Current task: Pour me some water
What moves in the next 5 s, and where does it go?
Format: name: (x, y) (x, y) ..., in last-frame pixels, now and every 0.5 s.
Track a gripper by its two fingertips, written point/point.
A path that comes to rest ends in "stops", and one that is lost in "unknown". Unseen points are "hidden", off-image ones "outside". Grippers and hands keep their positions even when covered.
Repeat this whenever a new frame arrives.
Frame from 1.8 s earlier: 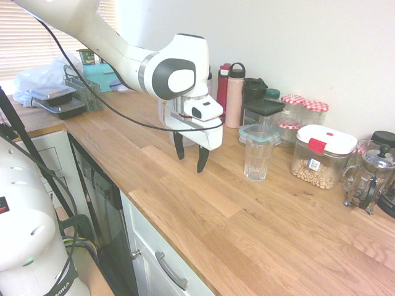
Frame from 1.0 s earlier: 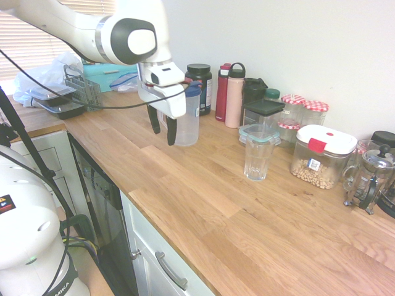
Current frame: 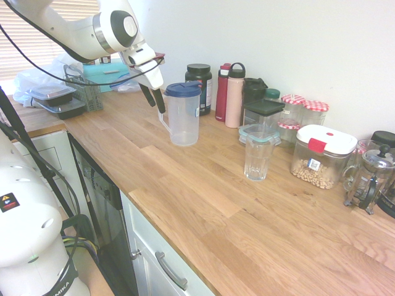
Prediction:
clear pitcher with blue lid: (182, 113) (182, 113) (182, 113) (182, 113) (180, 111) (175, 106) (175, 100) (194, 133) (245, 165) (272, 162) (270, 151)
gripper: (163, 110)/(154, 104) (169, 111)/(159, 106) (170, 110)/(160, 105) (168, 109)/(162, 106) (165, 109)/(164, 108) (161, 102)/(160, 102) (164, 96)/(162, 96) (184, 133)/(180, 133) (220, 169)/(216, 168) (265, 147)/(261, 146) (262, 124)/(258, 124)

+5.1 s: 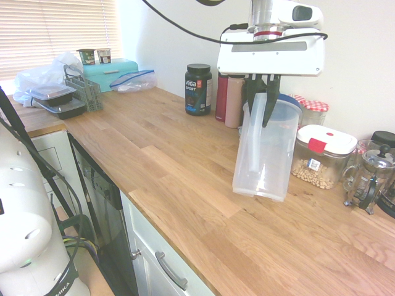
clear pitcher with blue lid: (268, 147) (263, 149) (259, 151) (256, 155) (260, 165) (274, 162) (275, 165) (242, 155) (204, 141) (181, 128) (182, 118)
gripper: (261, 121)/(257, 120) (258, 120)/(255, 120) (252, 123)/(249, 123) (249, 122)/(246, 122) (248, 132)/(244, 132) (256, 146)/(253, 145) (254, 160)/(252, 158) (213, 152)/(210, 150) (177, 125)/(176, 124) (163, 120)/(162, 119) (169, 109)/(168, 108)

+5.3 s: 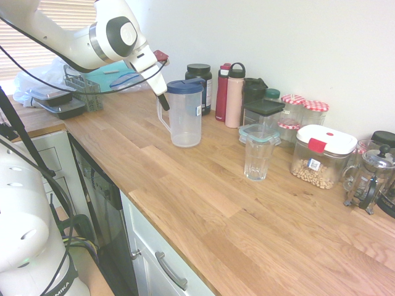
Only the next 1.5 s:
gripper: (166, 105)/(165, 104) (165, 105)/(164, 104) (167, 107)/(165, 105) (159, 117)/(152, 112)

